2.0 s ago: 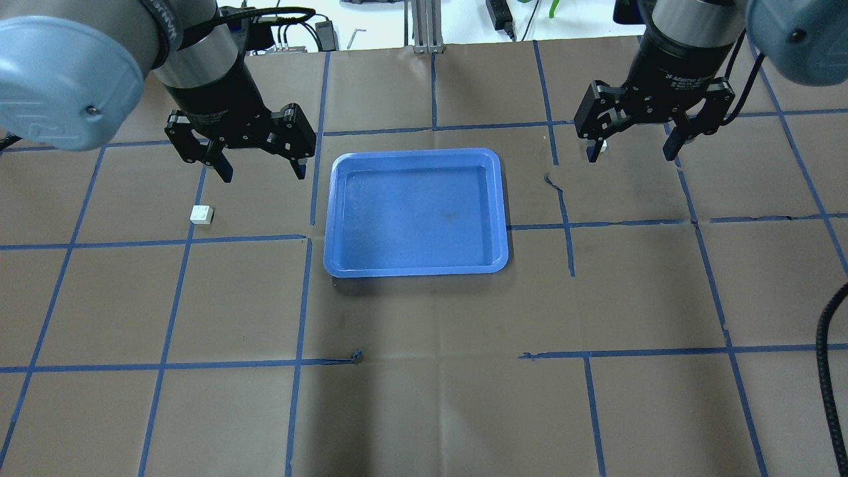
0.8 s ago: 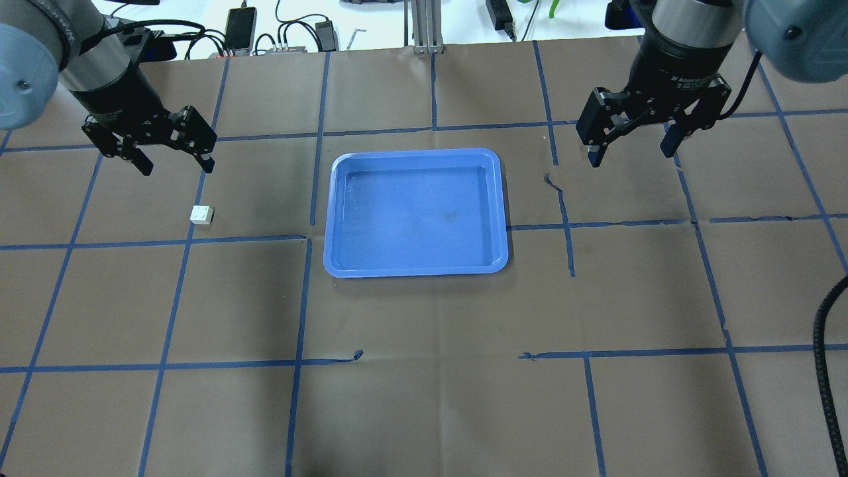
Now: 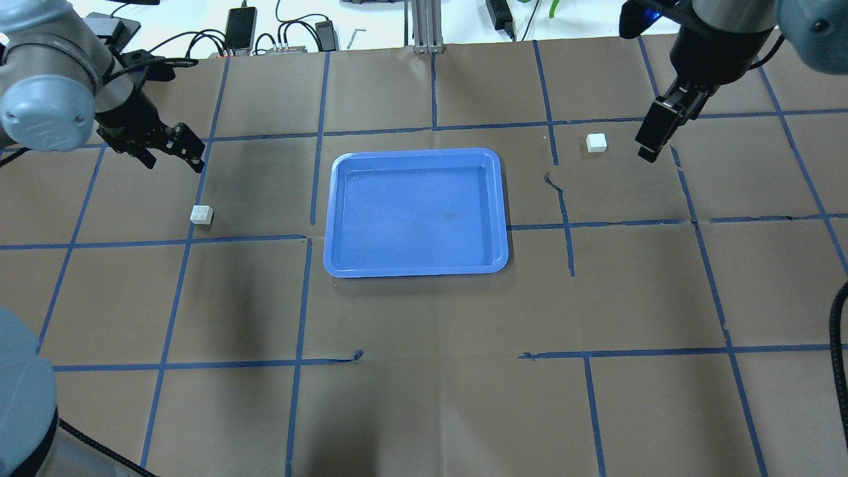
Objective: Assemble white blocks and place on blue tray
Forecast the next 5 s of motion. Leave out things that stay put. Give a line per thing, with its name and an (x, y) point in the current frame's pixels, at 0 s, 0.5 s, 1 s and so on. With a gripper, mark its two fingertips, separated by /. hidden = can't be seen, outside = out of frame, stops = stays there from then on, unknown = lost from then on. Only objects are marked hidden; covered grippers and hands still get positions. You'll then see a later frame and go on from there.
white block: (201, 215) (201, 215) (201, 215) (202, 211) (231, 204) (327, 202) (386, 211) (404, 216) (415, 223) stops
white block: (596, 143) (596, 143) (596, 143) (596, 143) (596, 143) (596, 143) (596, 143) (596, 143) (595, 146) (599, 130) (600, 120)
robot's left gripper: (165, 175)/(207, 179) (181, 206)/(220, 210) (187, 214)/(220, 218) (193, 217)/(208, 218) (218, 197)/(233, 200) (327, 191)/(339, 202) (384, 205)/(388, 220) (407, 210)/(410, 225) (412, 216)/(414, 232) (407, 198)/(415, 237) (371, 177)/(382, 221)
robot's right gripper: (666, 150)/(684, 102) (721, 116)/(702, 69) (694, 81)/(669, 41) (668, 89)/(651, 49) (638, 121)/(629, 83) (617, 151)/(611, 112) (612, 162)/(605, 124) (609, 163)/(603, 128) (603, 154)/(600, 138) (607, 142)/(604, 127) (611, 127)/(608, 111)

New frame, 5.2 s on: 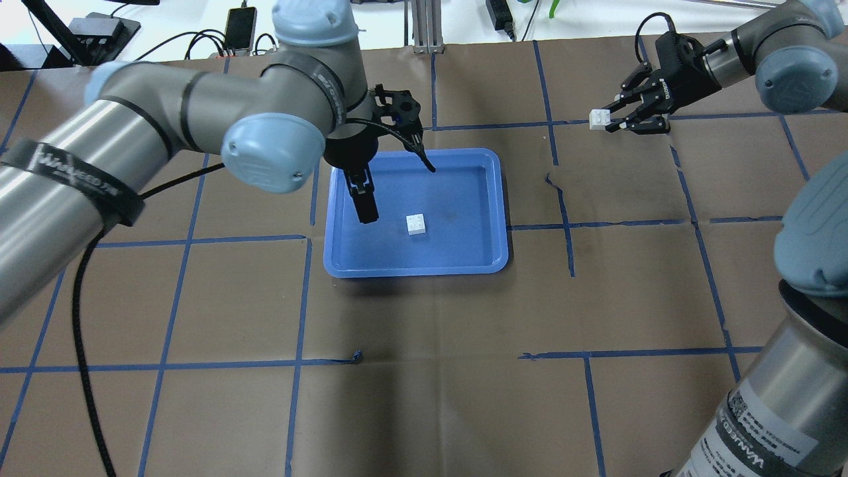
white block: (599, 119) (545, 152) (485, 182) (450, 201) (435, 217) (432, 221) stops
robot's left gripper: (345, 171)/(358, 216) (300, 168)/(321, 217) (230, 170)/(269, 211) (152, 172)/(214, 196) (101, 200)/(177, 217) (104, 209)/(180, 224) (102, 207)/(179, 221) (101, 190)/(179, 204) (97, 178)/(176, 192) (127, 174)/(201, 181) (173, 161)/(238, 161)
robot's right gripper: (603, 131)/(600, 116) (552, 169)/(548, 153) (486, 192)/(484, 177) (446, 219)/(446, 204) (442, 228)/(442, 213) (440, 230)/(440, 215) stops

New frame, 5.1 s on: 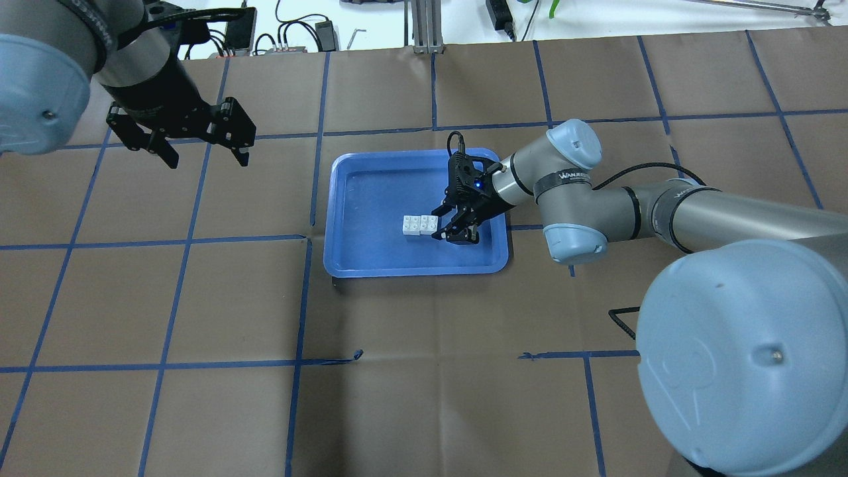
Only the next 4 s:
robot's left gripper: (178, 160)/(243, 158) (200, 150)/(266, 143) (186, 157)/(256, 149) stops
robot's right gripper: (436, 236)/(436, 215) (436, 237)/(436, 216) (433, 238)/(434, 217) (433, 237)/(433, 214) (441, 224)/(449, 186) (470, 205)/(493, 172) (518, 179)/(558, 156) (563, 141)/(624, 127) (607, 145)/(679, 136)

